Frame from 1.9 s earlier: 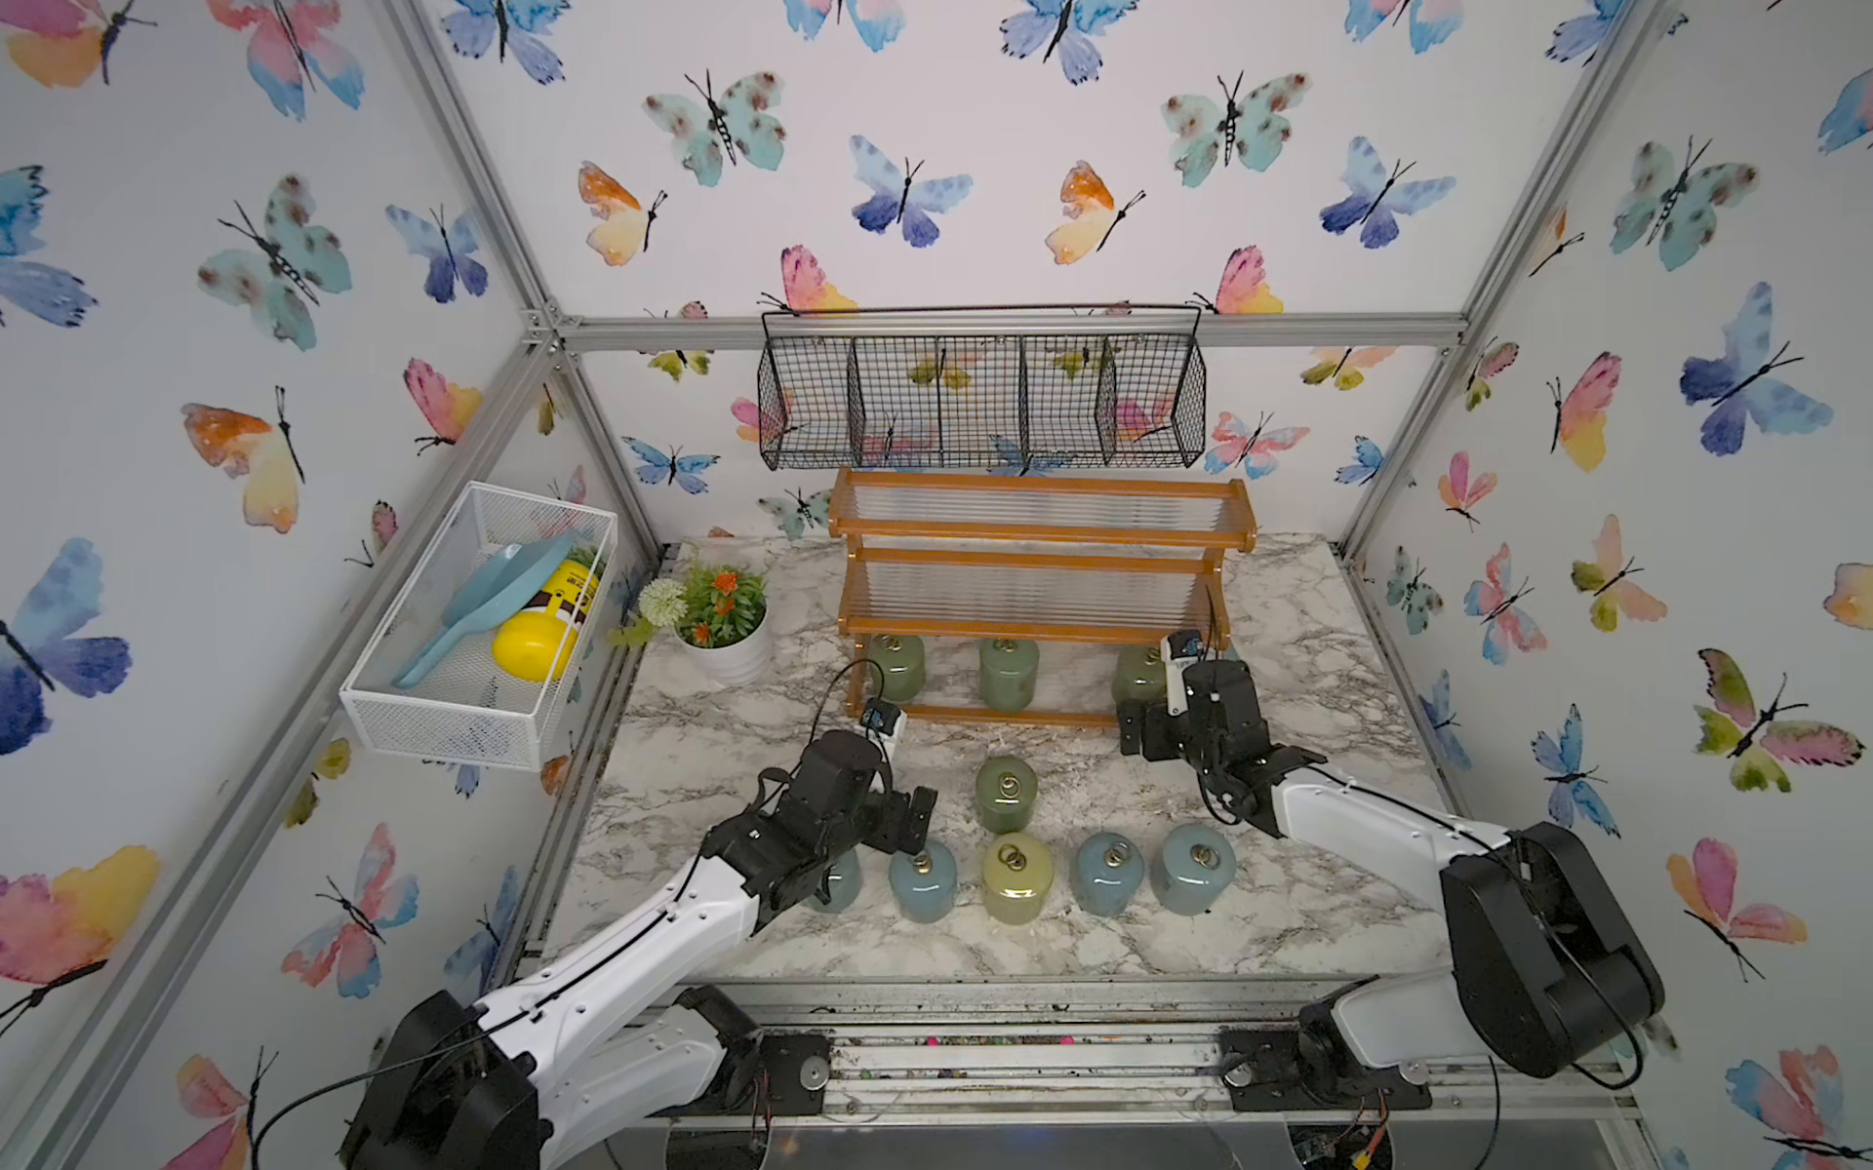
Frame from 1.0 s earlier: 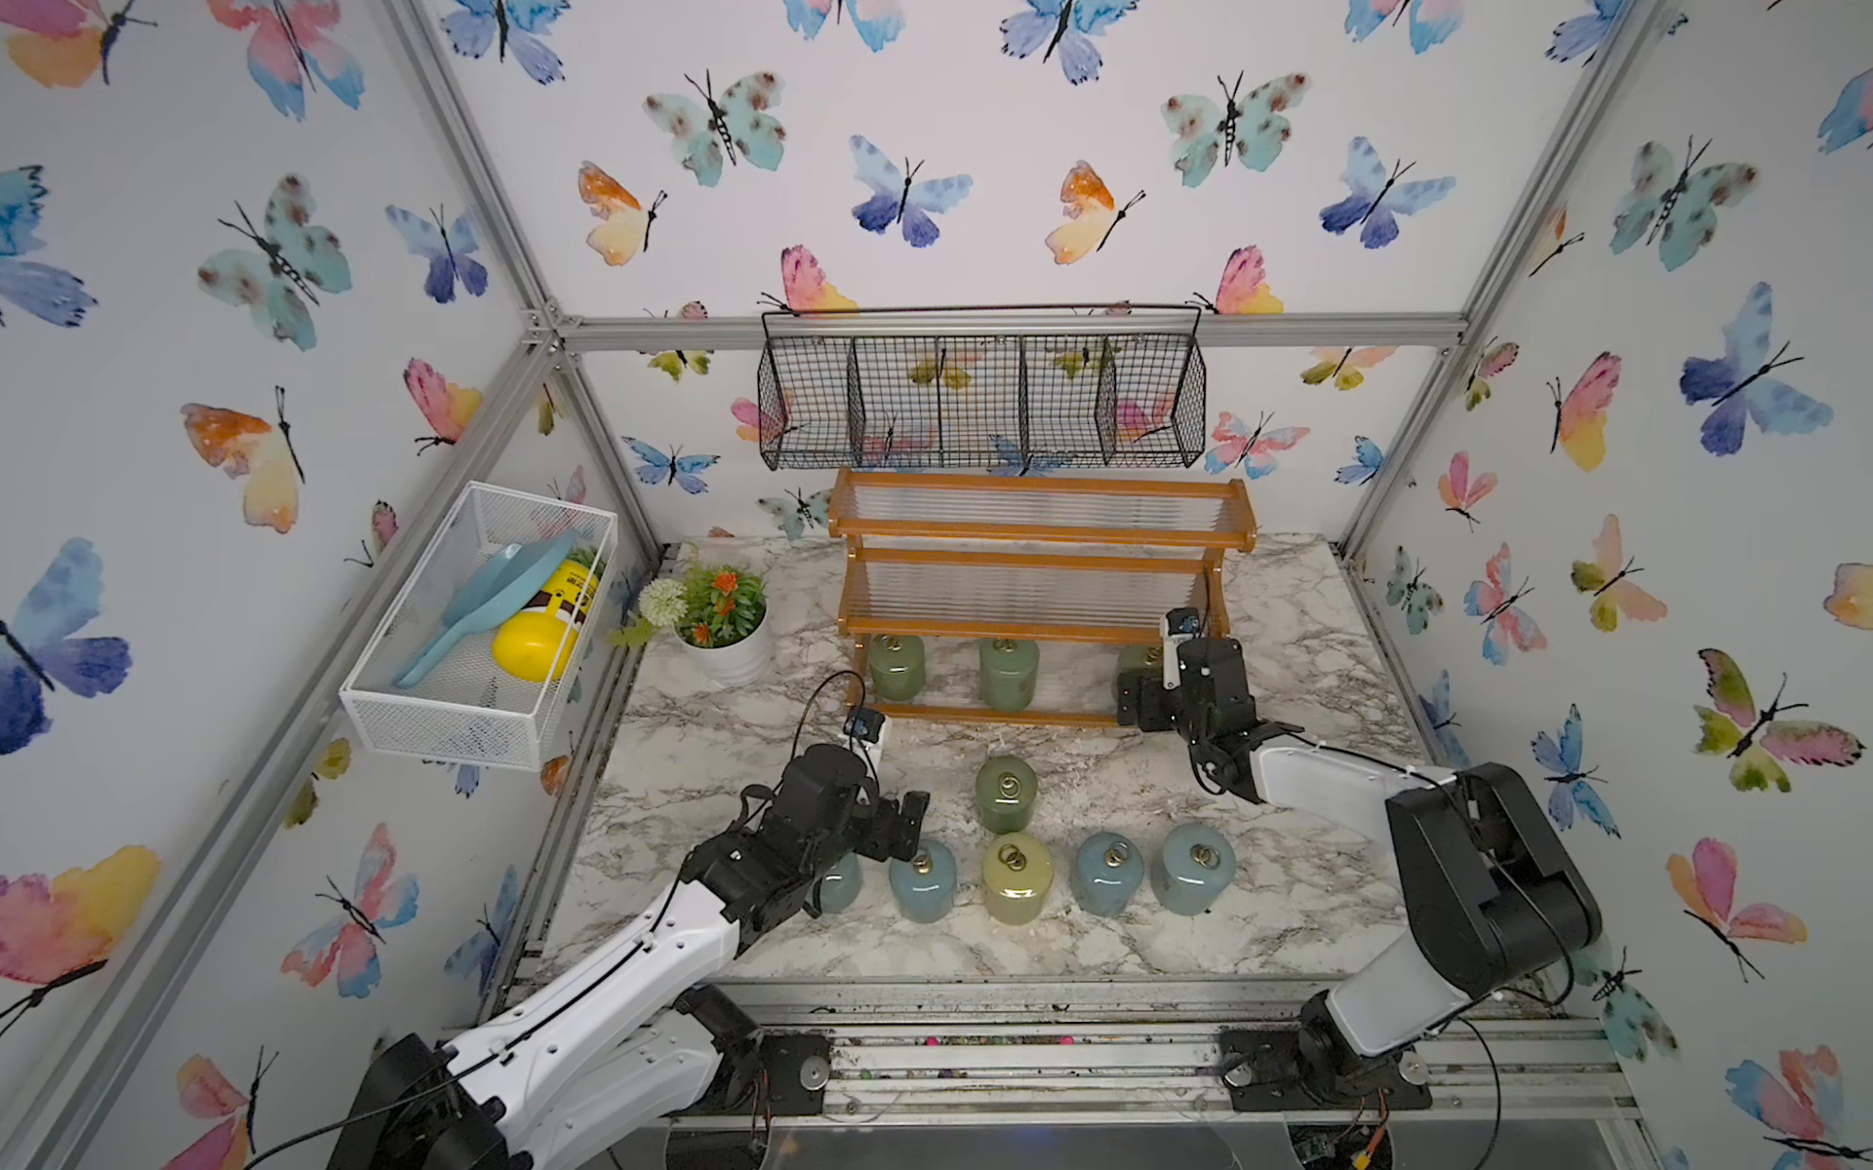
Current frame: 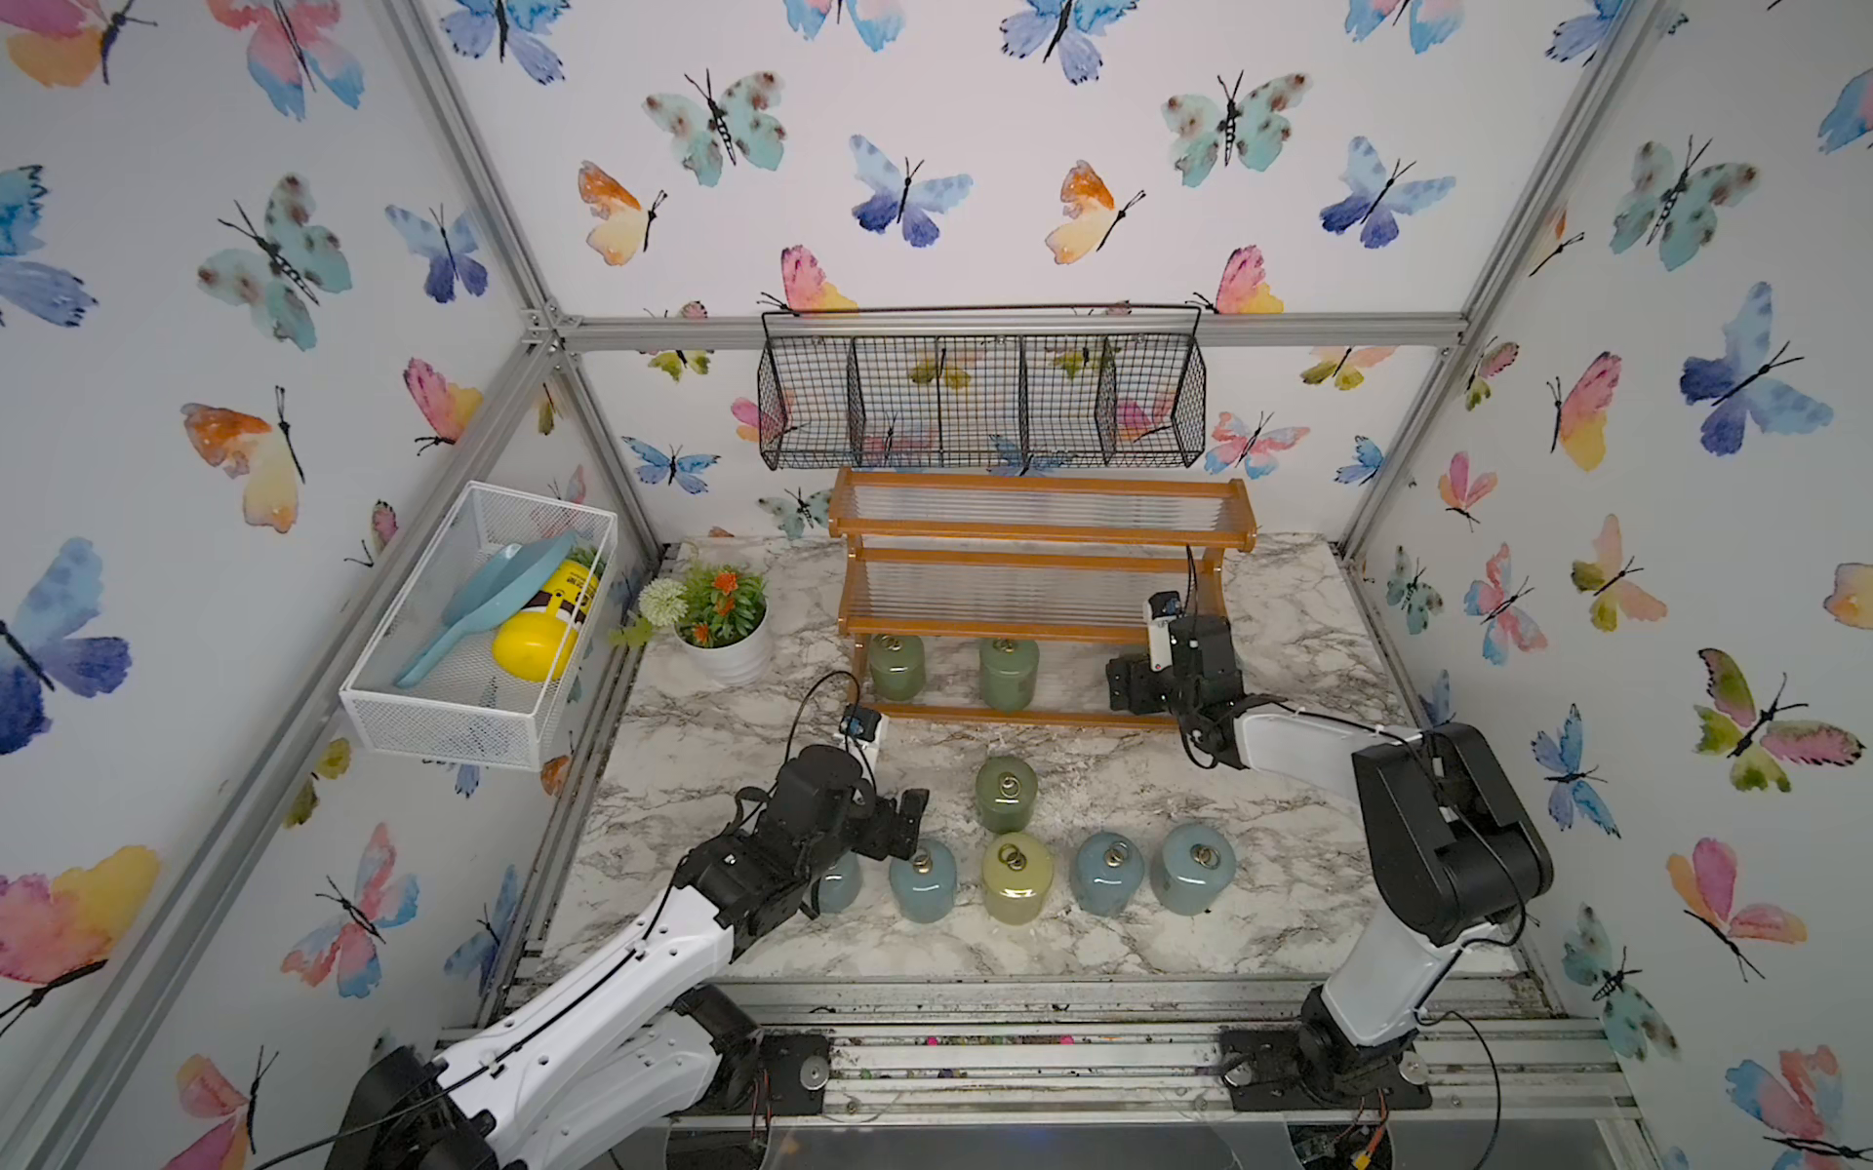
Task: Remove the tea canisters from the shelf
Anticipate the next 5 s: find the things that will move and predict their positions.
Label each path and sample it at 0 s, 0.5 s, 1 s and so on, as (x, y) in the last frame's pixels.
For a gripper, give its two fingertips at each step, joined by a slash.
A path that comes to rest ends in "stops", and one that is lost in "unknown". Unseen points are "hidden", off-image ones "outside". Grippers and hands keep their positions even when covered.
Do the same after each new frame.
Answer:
green tea canister: (1141, 679) (1141, 681) (1141, 695) (1139, 725) (1109, 758) (1099, 775) stops
robot's left gripper: (850, 772)/(925, 794) (850, 772)/(925, 794) (850, 772)/(925, 794) (849, 779)/(923, 800) (849, 779)/(923, 800) (849, 779)/(923, 800) (850, 778)/(923, 799) (853, 777)/(926, 799) (871, 744)/(943, 768) (859, 714)/(933, 732) (827, 707)/(898, 717)
robot's right gripper: (1110, 660)/(1171, 653) (1114, 664)/(1165, 656) (1117, 683)/(1168, 673) (1115, 713)/(1164, 701) (1076, 747)/(1122, 728) (1075, 772)/(1124, 755) (1074, 770)/(1124, 754) (1074, 769)/(1134, 752) (1082, 739)/(1148, 723) (1096, 734)/(1166, 720) (1097, 735)/(1167, 721)

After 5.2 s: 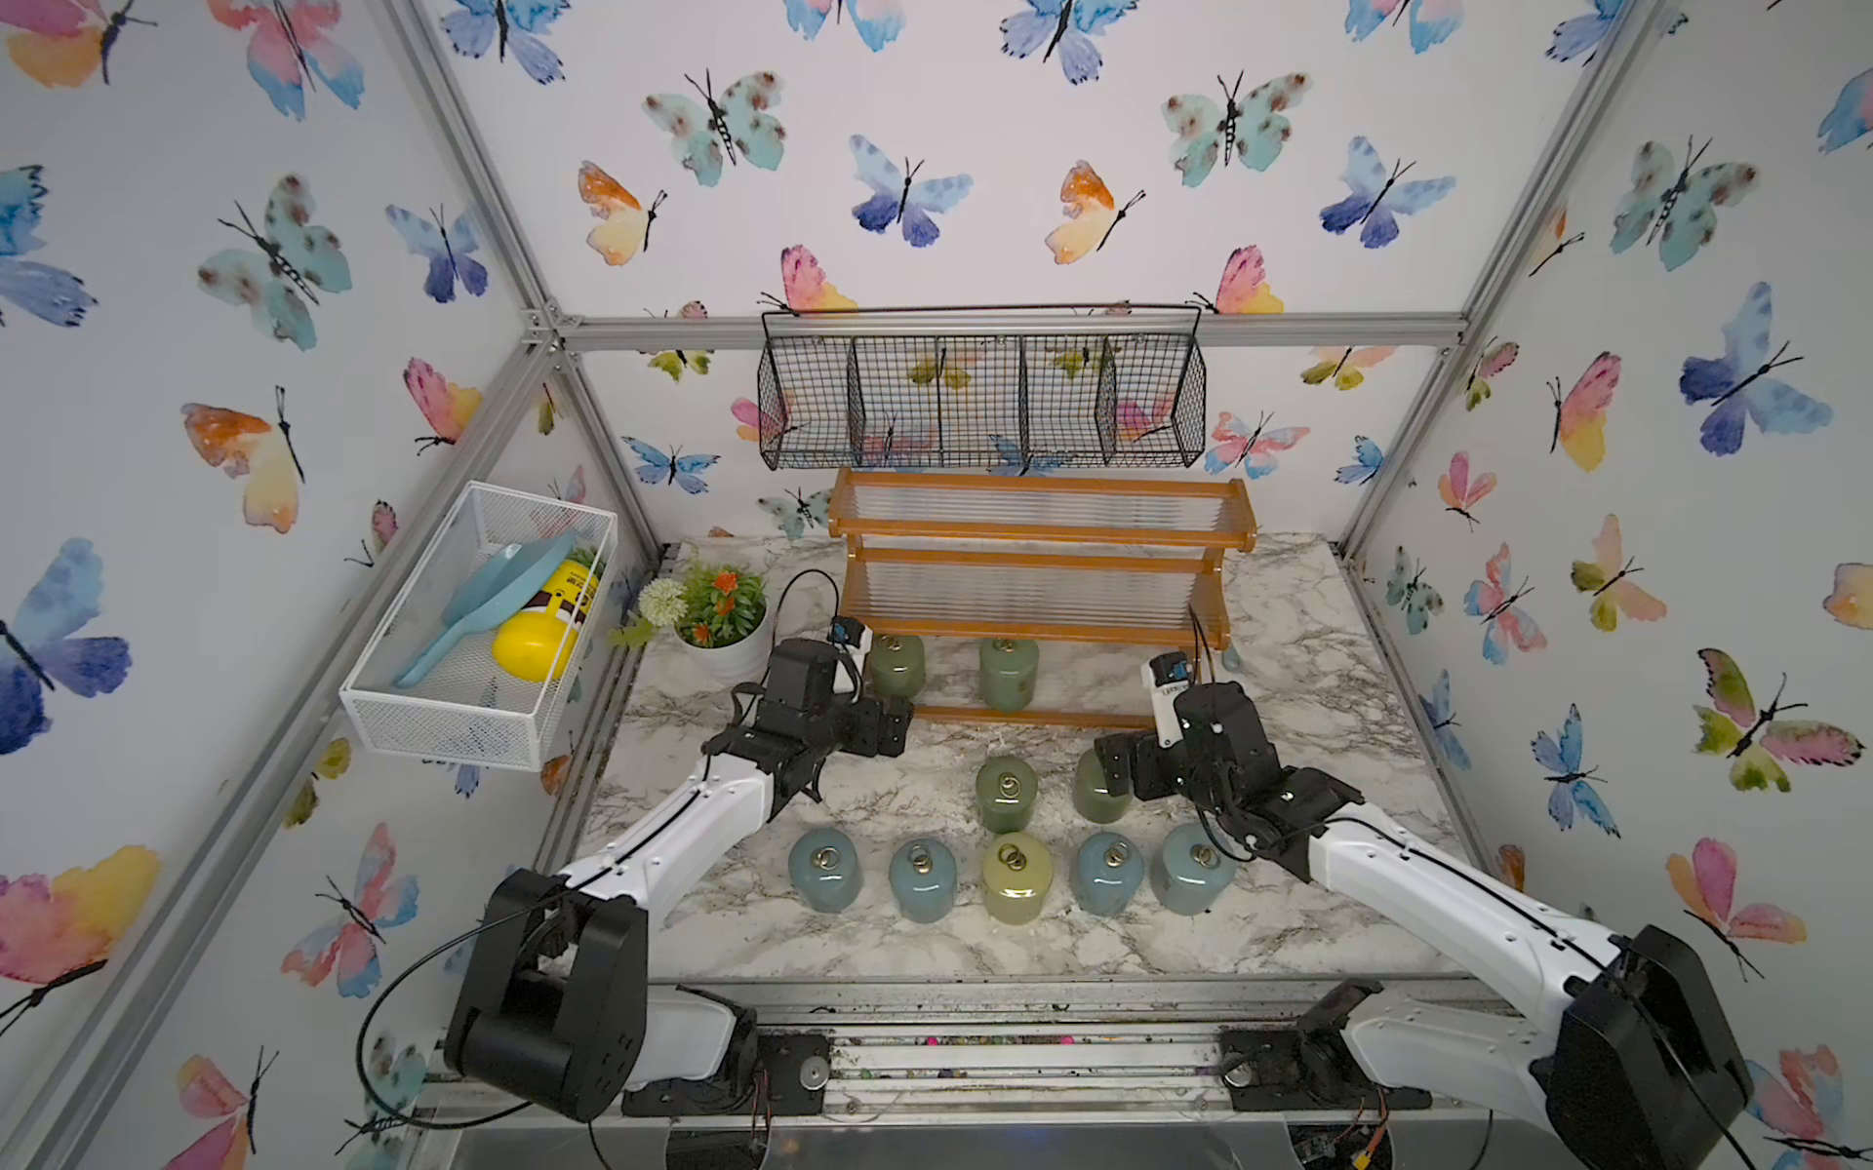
green tea canister: (895, 667) (895, 667) (895, 667) (898, 667) (900, 669) (889, 690) (867, 725) (846, 762) stops
robot's left gripper: (843, 697)/(911, 709) (860, 677)/(925, 690) (867, 665)/(930, 677) (869, 657)/(932, 669) (876, 659)/(929, 669) (869, 675)/(921, 687) (838, 719)/(894, 733) (814, 763)/(873, 771) (797, 763)/(861, 768) (795, 765)/(864, 771) (811, 762)/(870, 768)

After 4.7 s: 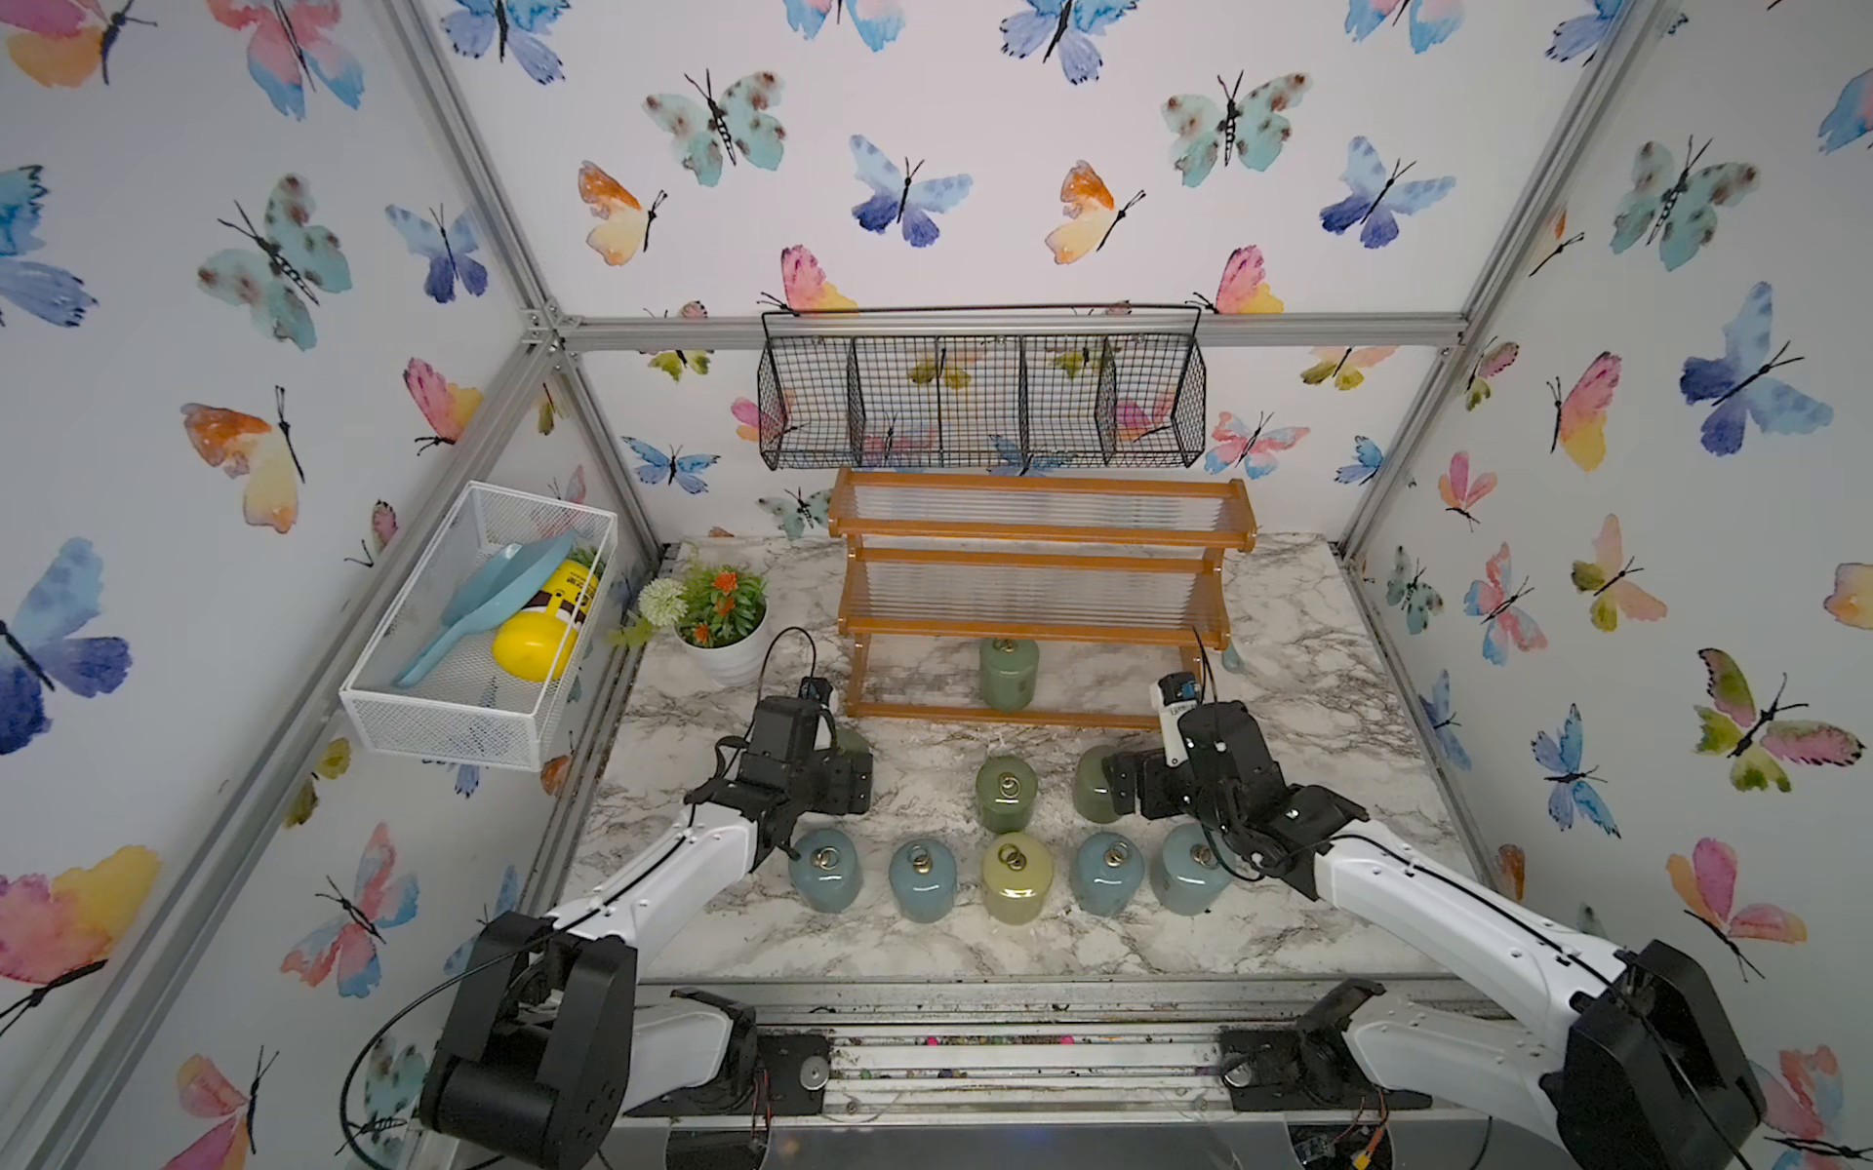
green tea canister: (1007, 673) (1007, 673) (1007, 673) (1007, 673) (1007, 673) (1007, 673) (1007, 673) (1006, 673) (1004, 673) (996, 679) (970, 697)
robot's right gripper: (1105, 759)/(1174, 748) (1103, 759)/(1172, 749) (1101, 762)/(1170, 749) (1064, 723)/(1129, 707) (1005, 685)/(1069, 668) (987, 662)/(1052, 651) (976, 654)/(1041, 646) (973, 651)/(1038, 644) (976, 648)/(1031, 642) (967, 659)/(1020, 647) (936, 689)/(987, 668)

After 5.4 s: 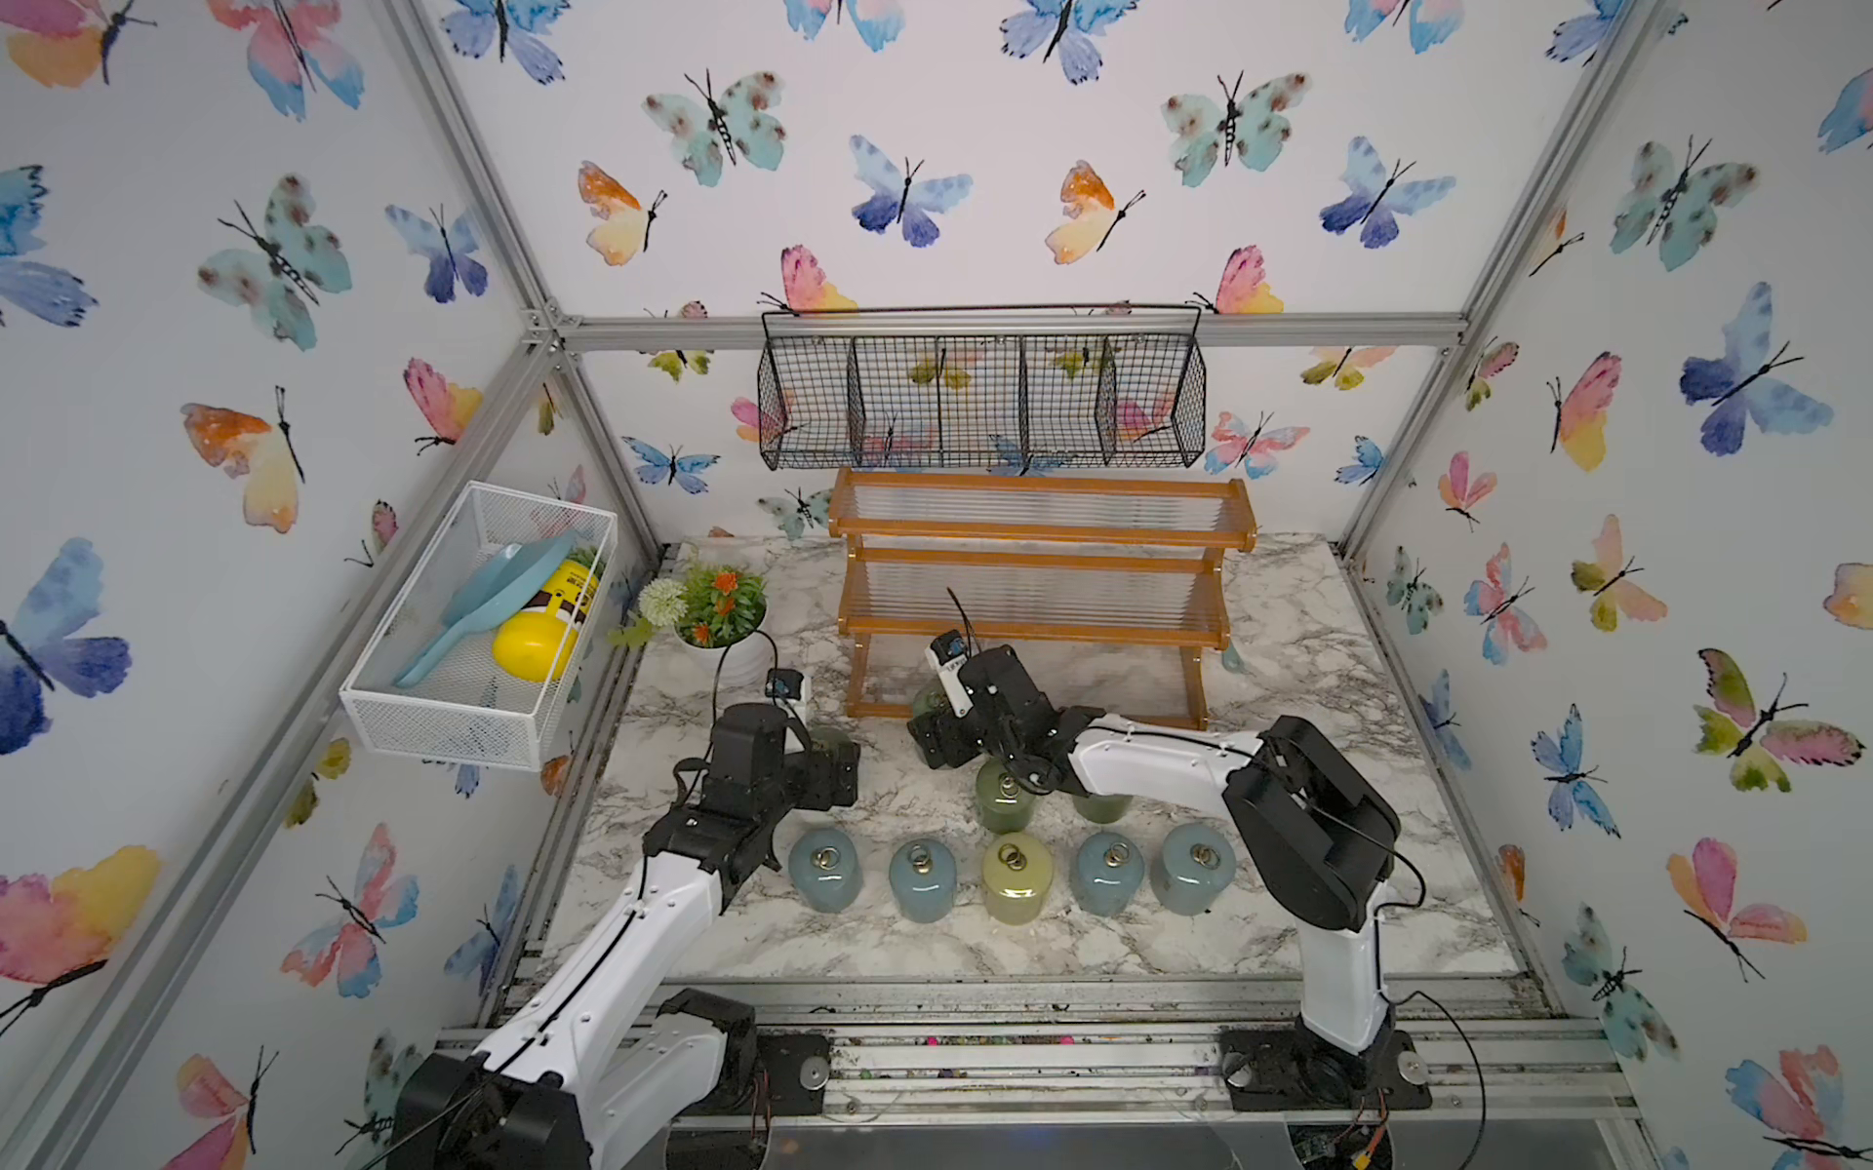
green tea canister: (939, 725) (919, 763) stops
robot's left gripper: (781, 743)/(857, 749) (778, 743)/(853, 747) (776, 743)/(852, 747) (776, 743)/(851, 747) (774, 743)/(850, 746) (739, 723)/(817, 721) (697, 726)/(772, 713) (707, 720)/(779, 711) (729, 715)/(800, 712) stops
robot's right gripper: (906, 717)/(956, 690) (885, 764)/(933, 730) (879, 771)/(927, 737) (877, 773)/(927, 737) (877, 763)/(932, 724) (967, 708)/(1034, 675) (1194, 712)/(1271, 708) (1235, 712)/(1310, 721) stops

